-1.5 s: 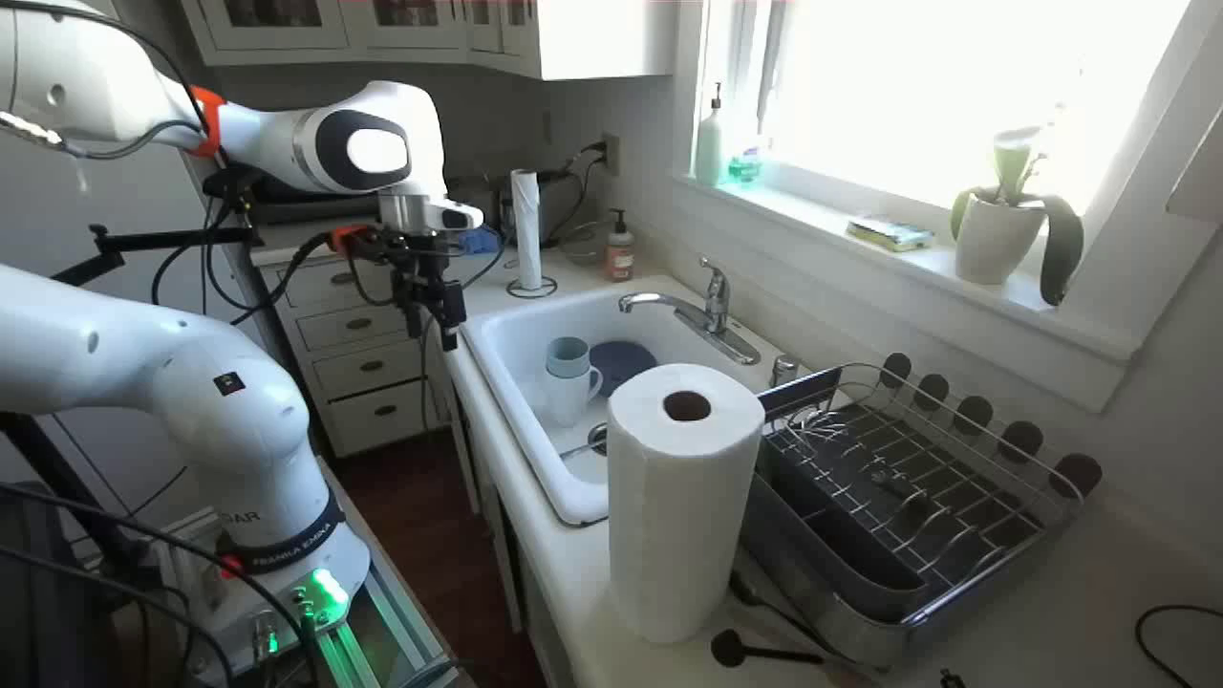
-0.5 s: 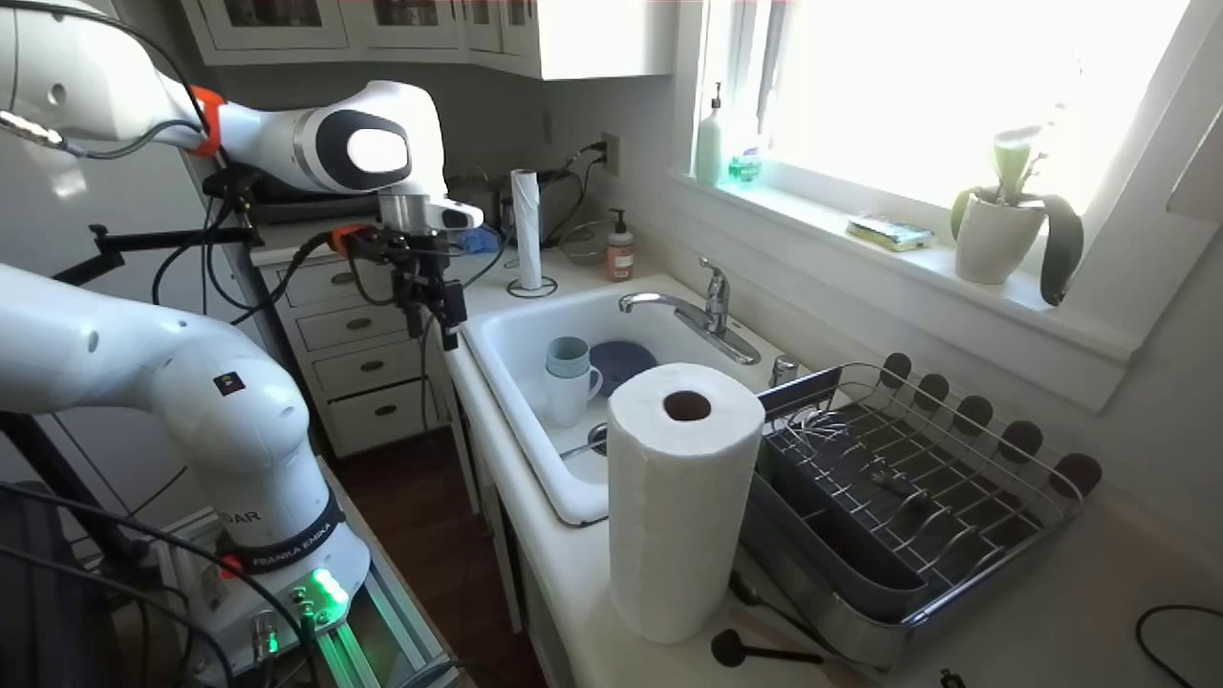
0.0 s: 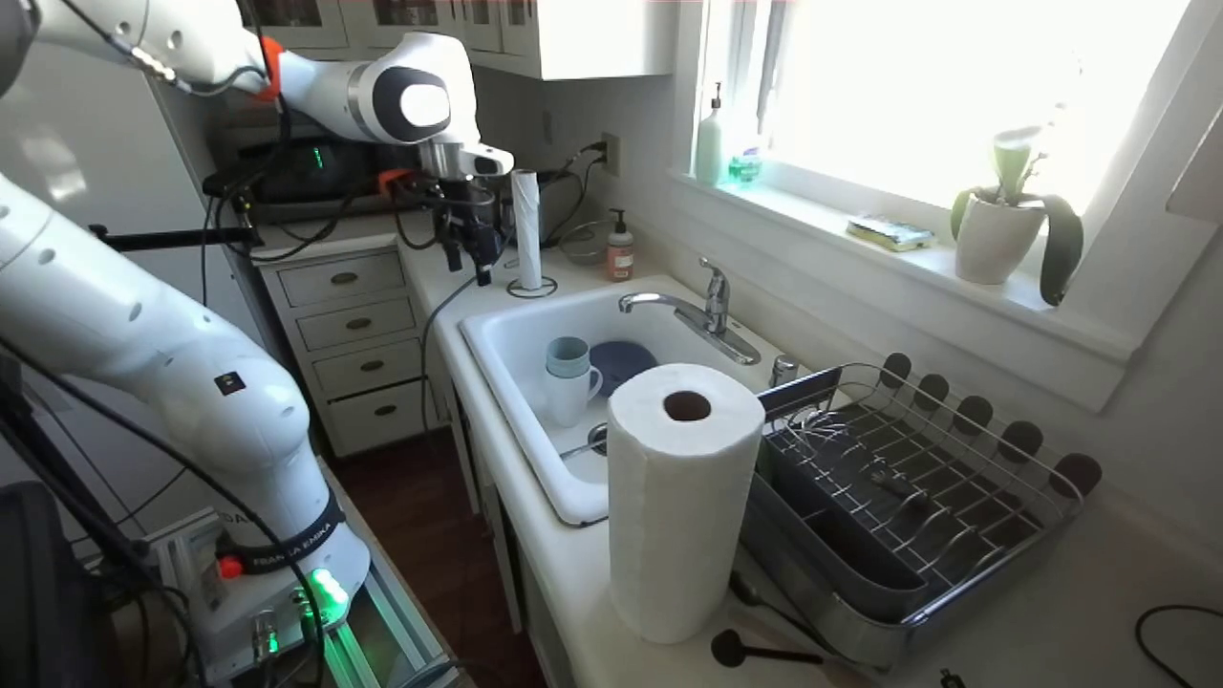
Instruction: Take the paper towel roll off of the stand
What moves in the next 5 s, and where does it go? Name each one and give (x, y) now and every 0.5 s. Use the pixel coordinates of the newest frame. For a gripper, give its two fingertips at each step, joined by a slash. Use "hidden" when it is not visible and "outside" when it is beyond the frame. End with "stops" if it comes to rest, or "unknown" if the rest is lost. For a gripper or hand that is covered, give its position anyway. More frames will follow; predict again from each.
gripper: (486, 284)/(459, 271) (502, 233)/(487, 215) (524, 198)/(517, 177) (533, 192)/(525, 170) (534, 191)/(527, 169) (536, 189)/(529, 167) (538, 188)/(533, 170) (536, 183)/(532, 166) (529, 182)/(526, 168) (528, 183)/(527, 176) (528, 181)/(528, 181)

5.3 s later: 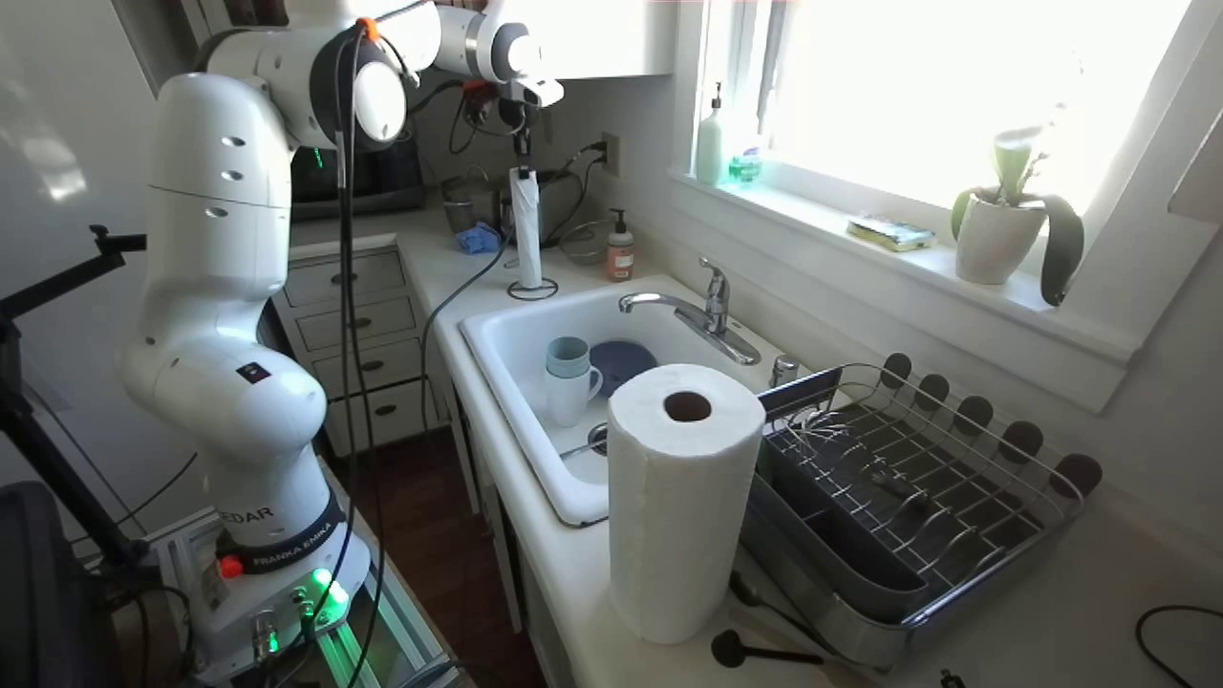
thin white paper towel roll: (527, 227) (522, 208) (520, 179) (517, 149) (512, 122) (498, 119) (483, 117) (476, 126) (482, 160) (488, 194) (489, 213)
gripper: (526, 177)/(526, 177) (521, 155)/(521, 155) (517, 124)/(517, 124) (507, 88)/(507, 88) (499, 54)/(499, 54) (487, 33)/(487, 33) (468, 34)/(467, 34) (467, 78)/(467, 78) (490, 147)/(490, 147) (493, 166)/(492, 166) (492, 165)/(491, 165)

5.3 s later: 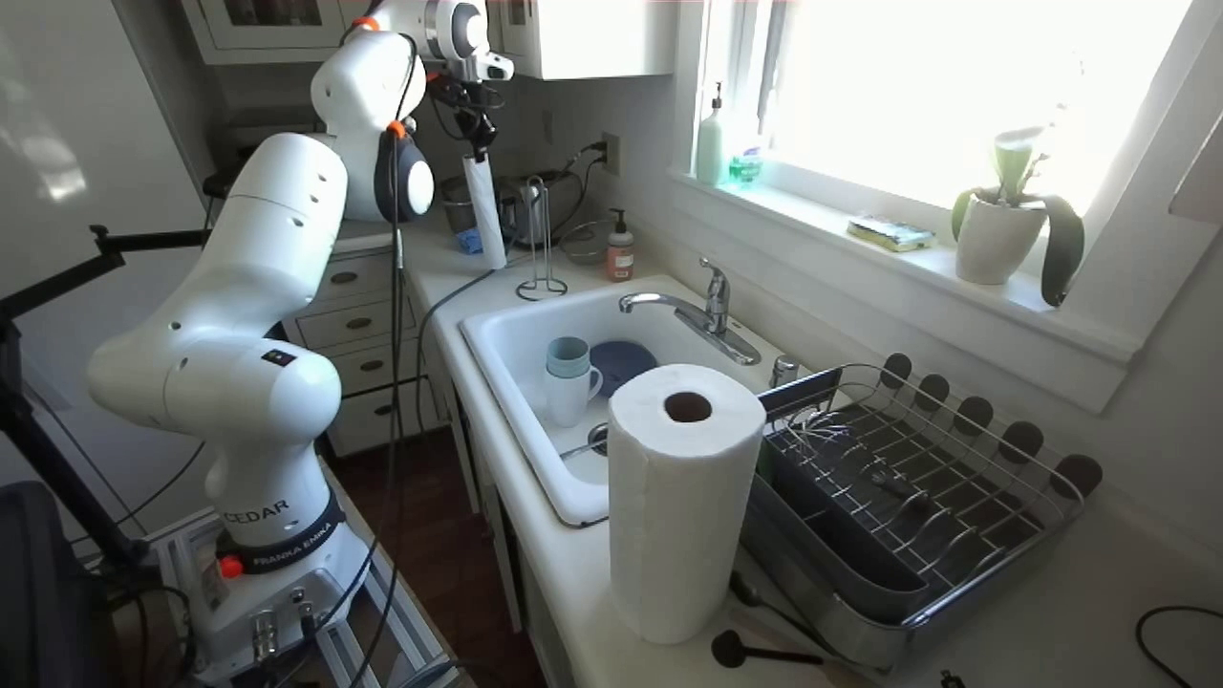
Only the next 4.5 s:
gripper: (482, 160)/(482, 160) (467, 153)/(467, 153) (470, 165)/(470, 165) (474, 175)/(473, 175) (481, 180)/(466, 173) (485, 178)/(460, 166) (485, 176)/(460, 163) (487, 169)/(462, 156) (483, 170)/(457, 157) (457, 131)/(429, 124)

